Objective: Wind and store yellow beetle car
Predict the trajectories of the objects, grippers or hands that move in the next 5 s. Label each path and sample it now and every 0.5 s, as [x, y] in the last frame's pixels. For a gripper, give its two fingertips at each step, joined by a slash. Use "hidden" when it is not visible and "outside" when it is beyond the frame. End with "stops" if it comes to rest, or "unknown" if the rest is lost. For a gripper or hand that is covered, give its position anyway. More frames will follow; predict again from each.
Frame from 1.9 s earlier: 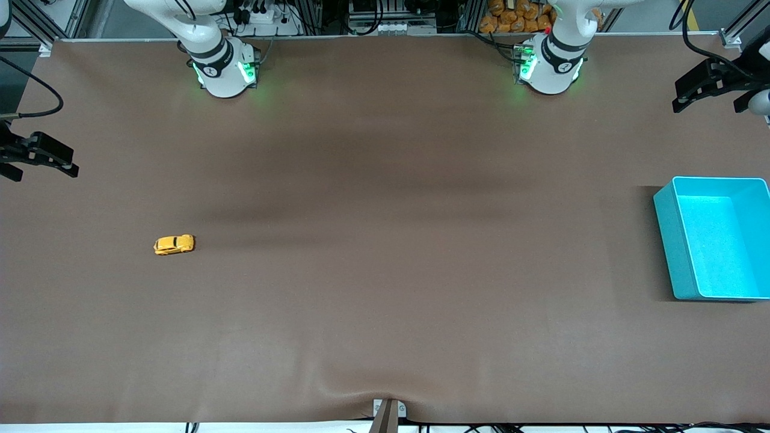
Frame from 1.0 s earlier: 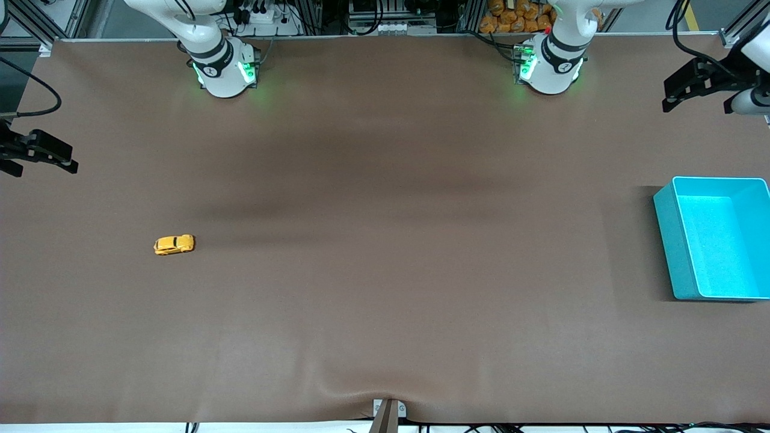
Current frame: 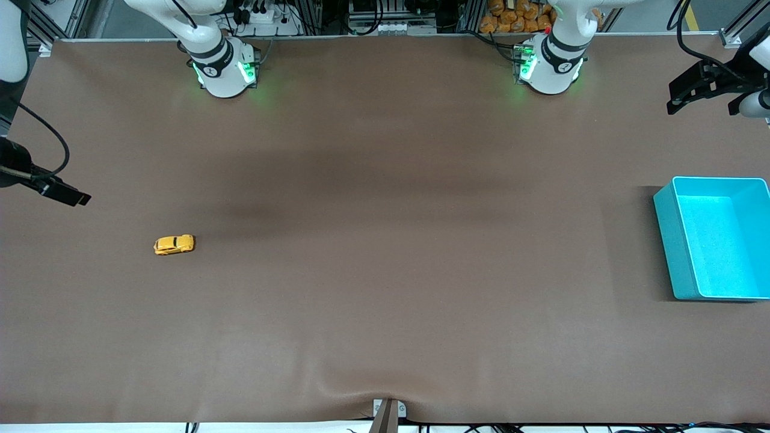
robot's right gripper: [51, 177]/[86, 199] [76, 195]/[96, 227] [106, 210]/[110, 248] [132, 226]/[128, 263] [149, 230]/[144, 264] [160, 226]/[155, 258] [164, 228]/[158, 257] [169, 230]/[164, 254] [172, 234]/[169, 251] stops

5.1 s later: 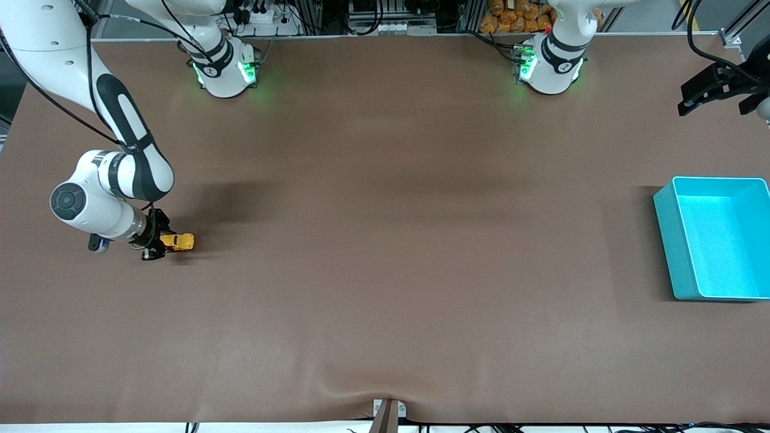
yellow beetle toy car: [174, 243] [172, 242] [163, 242] [153, 242] [142, 242] [133, 241] [124, 241] [115, 241] [111, 240] [132, 239] [223, 247]
robot's right gripper: [171, 235]/[169, 248] [170, 234]/[168, 248] [159, 234]/[157, 248] [151, 234]/[148, 248] [138, 233]/[135, 247] [130, 233]/[127, 247] [119, 232]/[116, 246] [110, 232]/[107, 246] [105, 232]/[103, 246] [107, 218]/[105, 243] [44, 187]/[44, 226]

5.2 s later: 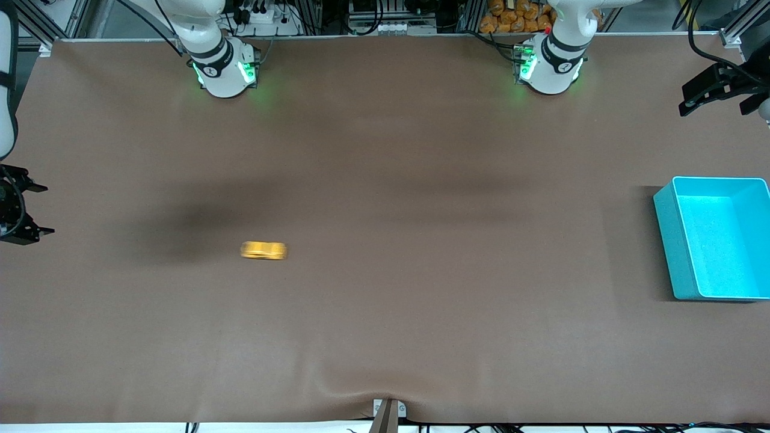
yellow beetle toy car: [263, 250] [442, 249] [585, 246] [639, 239] stops
robot's left gripper: [684, 111]/[740, 109] [684, 111]/[740, 109] [684, 111]/[740, 109] [678, 123]/[733, 121] [651, 175]/[698, 171] [658, 193]/[698, 182] [662, 211]/[689, 188] [663, 234]/[672, 202] [677, 245]/[673, 212] [667, 246]/[663, 215] [654, 252]/[651, 221]
robot's right gripper: [44, 191]/[50, 230] [38, 193]/[60, 226] [37, 199]/[66, 225] [31, 196]/[65, 217] [19, 167]/[57, 179] [32, 145]/[72, 152] [41, 158]/[81, 163] [66, 176]/[109, 176] [55, 160]/[102, 160] [37, 147]/[88, 147] [40, 152]/[90, 152]

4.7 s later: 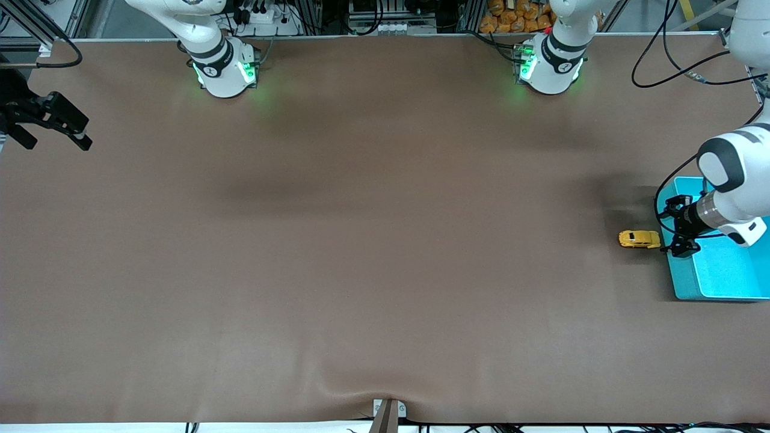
yellow beetle toy car: [639, 239] [639, 239] [642, 243] [636, 246] [667, 240] [702, 237] [730, 237] [727, 244] [718, 246] [712, 247] [711, 248]
robot's left gripper: [664, 249]/[660, 218] [647, 254]/[644, 224] [636, 251]/[635, 236] [630, 256]/[630, 240] [654, 244]/[662, 229] [695, 235]/[710, 227] [719, 235]/[737, 232] [714, 239]/[732, 239] [704, 240]/[721, 241] [717, 244]/[751, 244] [727, 240]/outside
robot's right gripper: [37, 146]/[87, 147] [41, 166]/[90, 166] [50, 190]/[100, 190] [54, 188]/[104, 187] [54, 186]/[104, 186] [52, 183]/[102, 183] [53, 184]/[103, 183] [55, 181]/[106, 178] stops

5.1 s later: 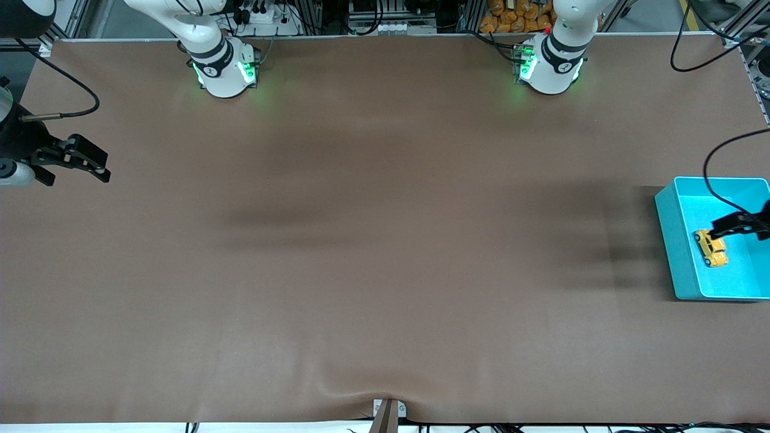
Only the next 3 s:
robot's left gripper: [711, 236]/[755, 236] [631, 203]/[679, 202] [640, 145]/[694, 144] [643, 131]/[698, 132] [641, 124]/[696, 127] [647, 124]/[701, 128] [649, 124]/[703, 126]

